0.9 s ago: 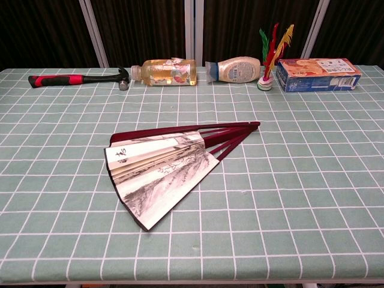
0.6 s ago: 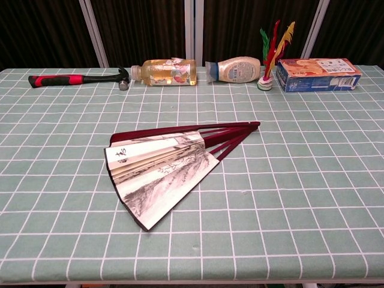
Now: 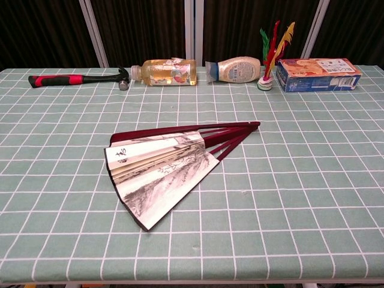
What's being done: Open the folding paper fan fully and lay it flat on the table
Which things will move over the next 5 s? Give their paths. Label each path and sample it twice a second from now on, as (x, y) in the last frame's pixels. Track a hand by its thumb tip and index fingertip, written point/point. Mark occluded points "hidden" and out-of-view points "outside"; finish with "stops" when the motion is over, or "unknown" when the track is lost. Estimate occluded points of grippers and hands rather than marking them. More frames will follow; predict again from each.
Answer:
folding paper fan with dark red ribs: (167, 165) (167, 165) (167, 165) (167, 165) (167, 165) (166, 168) (164, 167) (153, 152) (127, 106) (112, 53) (121, 37)
left robot hand: outside outside (136, 111)/(147, 96) (165, 124)/(170, 113) (173, 132)/(174, 125) (174, 138)/(174, 129) (174, 138)/(175, 127) (169, 118)/(172, 107) (145, 67)/(145, 55) outside outside
right robot hand: outside outside outside outside outside outside outside outside outside (349, 92)/(316, 71) (283, 61)/(259, 48)

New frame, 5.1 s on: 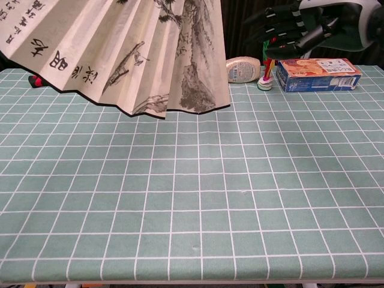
folding paper fan with dark red ribs: (123, 35) (125, 30) (124, 26) (130, 31) (142, 33) (153, 39) (164, 52) (185, 79) (208, 119) (216, 137) (216, 156)
left robot hand: outside outside outside outside outside (71, 42)/(67, 27) (80, 65)/(78, 48) (78, 119)/(91, 85) (71, 143)/(105, 97) (67, 136)/(103, 85) (66, 126)/(96, 76)
right robot hand: (267, 53)/(245, 42) (230, 46)/(216, 36) (216, 43)/(216, 34) (225, 34)/(224, 26) (249, 14)/(251, 9) (281, 3)/(289, 0) (303, 4)/(311, 1) (310, 33)/(300, 23) (327, 73)/(312, 66) (337, 130)/(309, 88) (359, 174)/(340, 114)

